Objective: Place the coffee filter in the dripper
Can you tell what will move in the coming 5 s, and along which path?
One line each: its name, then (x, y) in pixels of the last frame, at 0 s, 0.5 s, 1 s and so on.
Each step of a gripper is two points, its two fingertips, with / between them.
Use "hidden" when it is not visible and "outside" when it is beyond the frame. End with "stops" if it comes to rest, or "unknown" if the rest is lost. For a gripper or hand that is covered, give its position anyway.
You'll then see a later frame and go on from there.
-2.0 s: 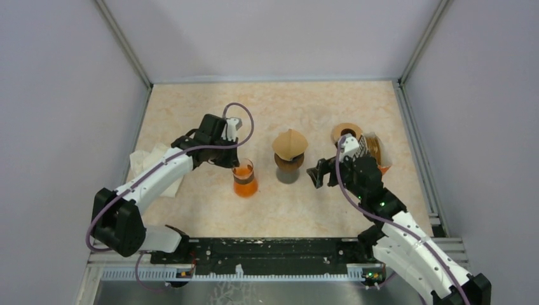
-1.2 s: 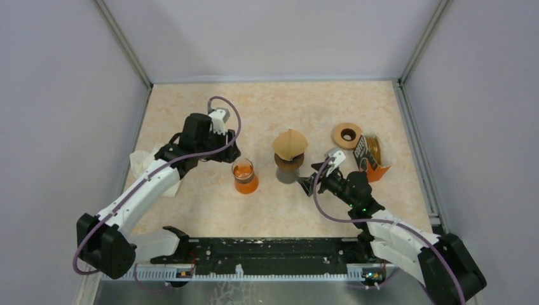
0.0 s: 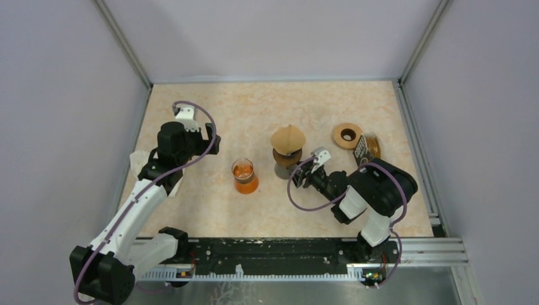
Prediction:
glass carafe with orange base: (245, 176) (245, 176) (245, 176) (245, 176) (246, 176) (252, 177) (267, 179) stops
grey brewer with brown paper filter: (287, 152) (281, 140) (275, 134) stops
robot's left gripper: (196, 136)/(219, 137) (197, 136)/(220, 137) (199, 137)/(221, 138) (202, 156)/(222, 152) (214, 174)/(231, 168) (225, 181)/(241, 175) (243, 186)/(258, 182) (239, 184)/(256, 181) (215, 157)/(237, 156) (199, 148)/(222, 148) (199, 147)/(221, 147)
robot's right gripper: (287, 168)/(296, 162) (280, 155)/(289, 149) (276, 146)/(284, 141) (286, 160)/(299, 156) (296, 152)/(313, 149) (313, 139)/(335, 138) (320, 139)/(343, 139) (322, 134)/(343, 135) (326, 129)/(346, 131) (328, 135)/(345, 138) (330, 135)/(343, 137)

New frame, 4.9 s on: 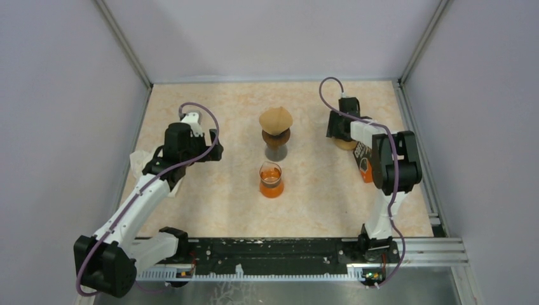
wooden ring holder: (346, 137) (345, 141) (340, 148) (332, 153) (317, 169) (291, 165) (276, 167) (273, 169) stops
robot's right gripper: (330, 135)/(343, 137) (332, 137)/(341, 139) (324, 143)/(333, 144) (315, 149)/(325, 148) (299, 169)/(308, 166) (273, 169)/(282, 164) (261, 171)/(269, 165) (258, 176)/(267, 170) (258, 178)/(266, 172) (256, 182)/(267, 173) (254, 177)/(268, 165)

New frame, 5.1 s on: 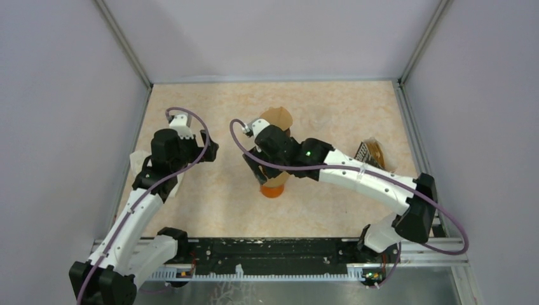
clear glass dripper: (319, 115) hidden (319, 115) (319, 115) (319, 115) (319, 115) (321, 119) (323, 126) (311, 138) (286, 152) (274, 157)
robot's left gripper: (194, 145)/(217, 145) (189, 145)/(212, 143) (190, 145)/(213, 144) (193, 146)/(215, 146) (196, 147)/(219, 148) (198, 148)/(220, 149) (199, 148)/(221, 149) (207, 148)/(227, 150) (219, 155)/(235, 154) (225, 157)/(238, 154) (227, 158)/(240, 155)
robot's right gripper: (256, 174)/(272, 161) (293, 144)/(315, 136) (318, 119)/(340, 118) (326, 115)/(343, 117) (325, 115)/(335, 117) (327, 116)/(328, 116) (329, 119)/(329, 119) (334, 125)/(334, 125) (322, 137)/(322, 137) (298, 151)/(298, 151) (283, 154)/(284, 154)

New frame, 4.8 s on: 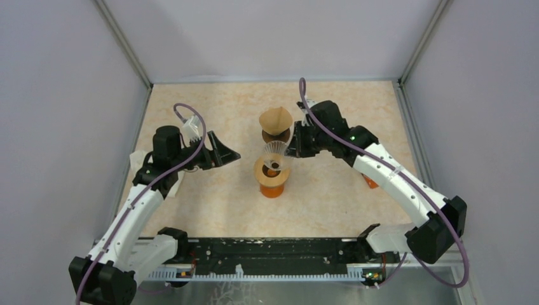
robot's left gripper: (227, 158)/(240, 155) (232, 159)/(244, 155) (247, 164)/(257, 162) (255, 162)/(262, 161) (257, 161)/(262, 161) (258, 159)/(261, 159) (258, 159)/(260, 159) (258, 161)/(259, 161) (259, 162)/(261, 163) (258, 162)/(261, 162) (250, 158)/(264, 160)
robot's right gripper: (286, 153)/(286, 153) (282, 155)/(282, 154) (280, 156)/(281, 156) (280, 158)/(281, 158) (279, 156)/(280, 156) (279, 156)/(279, 156) (278, 156)/(279, 156) (277, 156)/(277, 156) (278, 159)/(279, 159) (277, 162)/(280, 161) (272, 152)/(281, 149)

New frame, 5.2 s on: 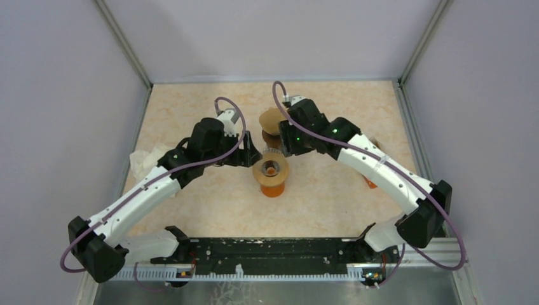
robot's left gripper: (244, 153)/(261, 156) (222, 139)/(244, 142) (202, 138)/(226, 140) stops
robot's right gripper: (283, 150)/(295, 147) (327, 151)/(343, 150) (358, 153)/(377, 157) (367, 157)/(386, 163) (371, 158)/(374, 159) (368, 156)/(369, 157) (366, 150)/(368, 151) (376, 139)/(382, 141) (377, 143)/(381, 144) (378, 147)/(380, 148) (377, 150)/(379, 151)

